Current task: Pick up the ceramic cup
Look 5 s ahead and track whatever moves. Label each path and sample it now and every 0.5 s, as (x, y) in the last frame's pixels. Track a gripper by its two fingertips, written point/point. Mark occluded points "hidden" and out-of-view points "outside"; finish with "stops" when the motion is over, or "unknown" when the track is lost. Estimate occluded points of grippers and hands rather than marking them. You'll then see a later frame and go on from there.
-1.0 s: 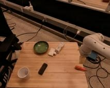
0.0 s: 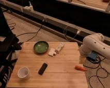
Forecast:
robot's right gripper: (80, 63)/(79, 51) (80, 63)/(79, 51) (80, 63)/(79, 51) (77, 65)/(74, 53) (65, 68)/(60, 55) (54, 71)/(47, 59) (53, 72)/(46, 59) (56, 71)/(49, 59) (49, 67)/(42, 56) (43, 67)/(34, 57) (40, 70)/(29, 62)

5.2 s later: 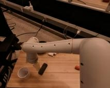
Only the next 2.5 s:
robot's right gripper: (38, 71)/(27, 63) (36, 72)/(25, 65) (35, 72)/(23, 65) (33, 74)/(21, 67) (34, 78)/(21, 72) (34, 79)/(22, 74)

